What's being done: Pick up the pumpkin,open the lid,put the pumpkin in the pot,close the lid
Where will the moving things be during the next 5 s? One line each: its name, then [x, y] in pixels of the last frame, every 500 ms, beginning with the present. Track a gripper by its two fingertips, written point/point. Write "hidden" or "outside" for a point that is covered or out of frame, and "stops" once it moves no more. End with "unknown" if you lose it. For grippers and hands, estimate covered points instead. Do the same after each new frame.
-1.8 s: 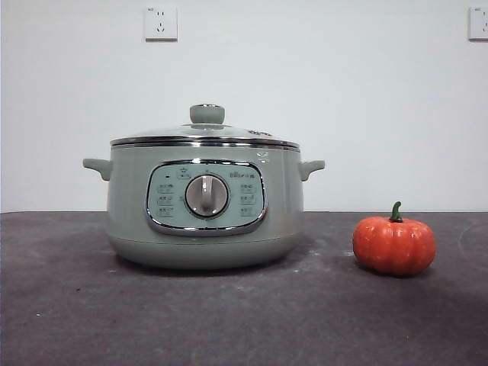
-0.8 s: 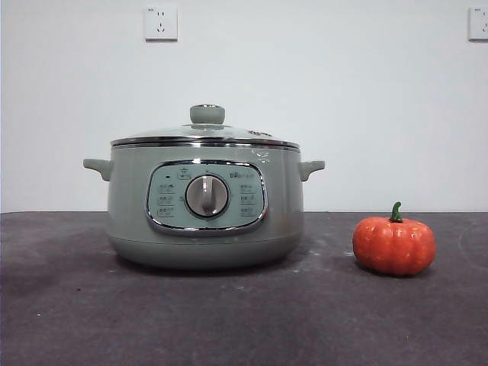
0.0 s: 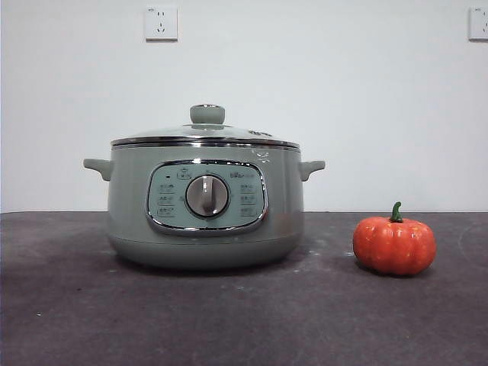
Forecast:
orange toy pumpkin: [394, 243] [394, 243] [394, 243] [394, 243] [404, 155] [423, 44] [446, 4] stops
glass pot lid with green knob: [205, 131] [205, 131] [205, 131] [205, 131] [205, 131] [205, 131] [205, 131] [205, 131] [205, 131] [204, 125] [201, 115]
left gripper: outside outside outside outside outside outside [182, 80]/[226, 56] [189, 122]/[234, 106] [191, 125]/[238, 111] [191, 114]/[229, 104] [189, 98]/[218, 91]
right gripper: outside [417, 28]/[481, 75] [379, 154]/[444, 173] [361, 235]/[428, 236] [369, 154]/[439, 157] [389, 39]/[463, 48] outside outside outside outside outside

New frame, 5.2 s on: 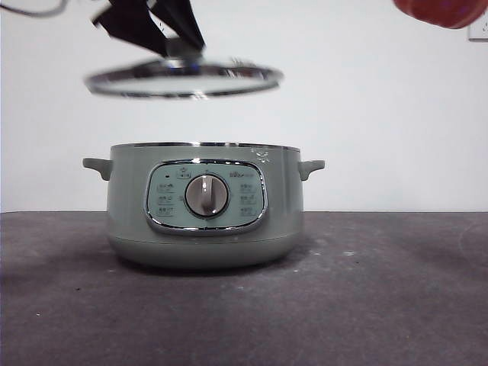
orange toy pumpkin: [440, 2] [296, 57] [212, 154] hidden hidden hidden hidden hidden hidden hidden hidden
glass pot lid with green knob: [184, 75] hidden hidden hidden hidden [134, 18] [181, 82] [197, 104] [207, 122] [207, 130] [206, 130]
left gripper: [170, 56]/[203, 48] outside outside outside outside outside [170, 62]/[203, 55] [186, 86]/[217, 80] [196, 108]/[226, 103] [196, 120]/[226, 115] [195, 121]/[225, 116]
right gripper: outside [267, 45]/[326, 68] [179, 156]/[228, 153] [185, 187]/[243, 188] [212, 75]/[269, 82] outside outside outside outside outside outside

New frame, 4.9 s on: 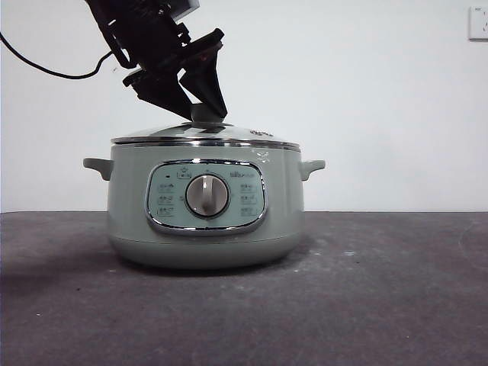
left gripper: [195, 121]/[226, 116] [191, 121]/[223, 116] [172, 88]/[218, 70] outside outside outside outside outside outside outside outside

